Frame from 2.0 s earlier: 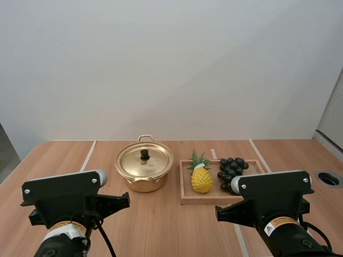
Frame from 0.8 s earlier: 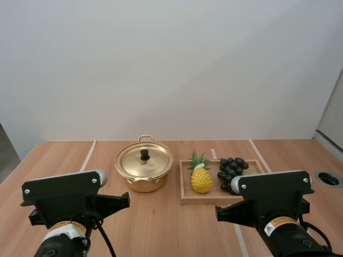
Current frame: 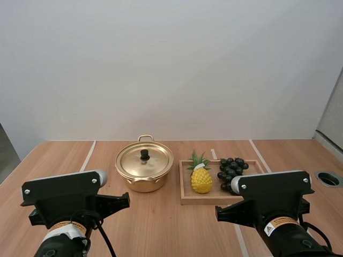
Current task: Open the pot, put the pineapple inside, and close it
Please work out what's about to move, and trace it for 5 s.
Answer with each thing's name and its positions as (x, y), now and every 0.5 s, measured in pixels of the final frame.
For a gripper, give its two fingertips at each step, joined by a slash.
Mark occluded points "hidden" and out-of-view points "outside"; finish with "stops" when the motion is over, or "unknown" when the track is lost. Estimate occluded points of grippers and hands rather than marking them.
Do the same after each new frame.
robot's left gripper: (92, 185)/(92, 185) (92, 185)/(92, 185) (92, 185)/(92, 185) (88, 157)/(88, 157) (66, 124)/(79, 124) (45, 128)/(91, 126) (45, 131)/(92, 131) (45, 132)/(92, 133) (91, 111)/(131, 123) (127, 102)/(153, 107) (131, 140)/(152, 142)
robot's right gripper: (247, 191)/(247, 191) (247, 191)/(247, 191) (247, 191)/(247, 191) (250, 167)/(250, 167) (249, 160)/(254, 158) (233, 167)/(266, 164) (249, 166)/(269, 160) (245, 167)/(281, 161) (250, 161)/(287, 160) stops

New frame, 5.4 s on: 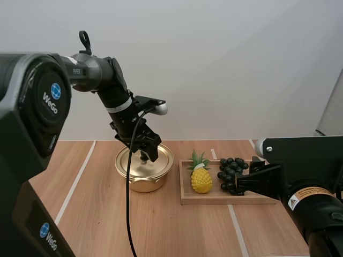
gold pot lid with black knob: (145, 160) (145, 160) (145, 160) (145, 160) (144, 159) (142, 133) (141, 97) hidden hidden hidden hidden
robot's left gripper: (137, 150)/(155, 159) (135, 152)/(152, 162) (134, 145)/(152, 155) (135, 145)/(152, 156) (139, 152)/(149, 158) (141, 148)/(147, 152) outside outside stops
robot's right gripper: (255, 162)/(293, 161) (253, 118)/(293, 120) (235, 98)/(266, 98) (225, 94)/(255, 92) (225, 94)/(255, 92) (225, 93)/(255, 91) (225, 93)/(255, 91) (225, 94)/(255, 92) (201, 138)/(227, 132) (186, 165)/(210, 158) (187, 177)/(211, 171)

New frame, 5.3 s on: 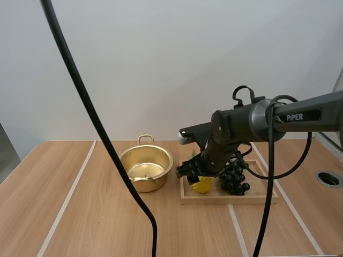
yellow toy pineapple: (200, 174) (200, 174) (200, 174) (200, 174) (198, 173) (199, 173) (199, 143) (190, 108) (146, 133) (146, 145) (146, 157)
robot's right gripper: (190, 181)/(214, 174) (195, 182)/(218, 172) (191, 172)/(214, 164) (189, 185)/(212, 177) (187, 185)/(208, 177) (187, 184)/(209, 177) (187, 155)/(209, 148) (177, 119)/(200, 113) (139, 148)/(159, 135) (140, 169)/(159, 156) (140, 171)/(157, 158)

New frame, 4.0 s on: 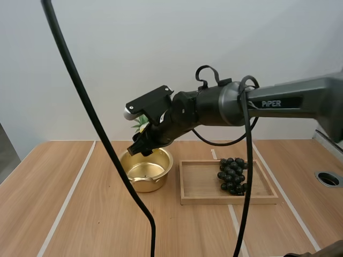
gold pot lid with black knob: hidden hidden hidden hidden hidden hidden hidden hidden hidden (121, 19) (134, 78)
yellow toy pineapple: (146, 133) (146, 145) (146, 157) (145, 161) (143, 161) stops
robot's left gripper: outside outside outside outside outside outside outside outside outside (117, 8)/(128, 13) (132, 69)/(139, 74)
robot's right gripper: (139, 148)/(159, 135) (140, 169)/(159, 156) (140, 171)/(157, 158) (140, 175)/(157, 161) (139, 175)/(155, 159) (136, 158)/(155, 142) (159, 137)/(170, 130) (217, 97)/(217, 97) (238, 49)/(238, 49) (245, 47)/(245, 47) (244, 53)/(244, 53)

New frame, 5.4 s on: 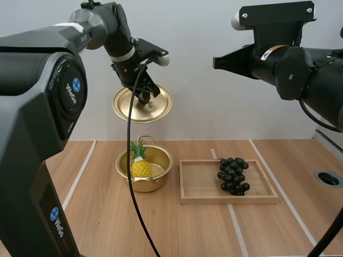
gold pot lid with black knob: (143, 103) (144, 121) (146, 139) (146, 154) (144, 159) stops
robot's left gripper: (142, 94)/(148, 99) (142, 120)/(147, 124) (147, 134)/(153, 138) (146, 146)/(151, 150) (143, 152)/(148, 156) (144, 155)/(149, 159) (145, 156)/(150, 159) (141, 151)/(155, 161) (122, 47)/(149, 48) outside/(110, 5) (68, 25)/(125, 33)
robot's right gripper: (244, 56)/(244, 56) (244, 57)/(244, 57) (243, 63)/(243, 63) (243, 63)/(243, 63) (243, 63)/(243, 63) (243, 63)/(243, 63) (243, 63)/(243, 63) (243, 64)/(243, 64) (244, 71)/(244, 71) (244, 72)/(244, 72) (244, 66)/(244, 66)

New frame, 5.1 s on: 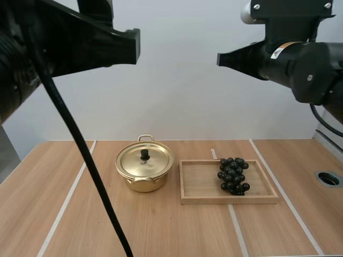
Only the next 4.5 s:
robot's left gripper: (48, 5)/(113, 13) outside/(38, 70) (55, 132)/(96, 130) (72, 169)/(108, 167) (60, 185)/(97, 179) (60, 186)/(96, 180) (66, 185)/(102, 180) (103, 186)/(103, 186) stops
robot's right gripper: (247, 58)/(247, 58) (262, 65)/(262, 65) (263, 126)/(263, 126) (256, 166)/(256, 166) (257, 173)/(257, 173) (254, 179)/(254, 179) (250, 189)/(250, 189) (243, 190)/(243, 190) (253, 190)/(253, 190) (249, 190)/(249, 190)

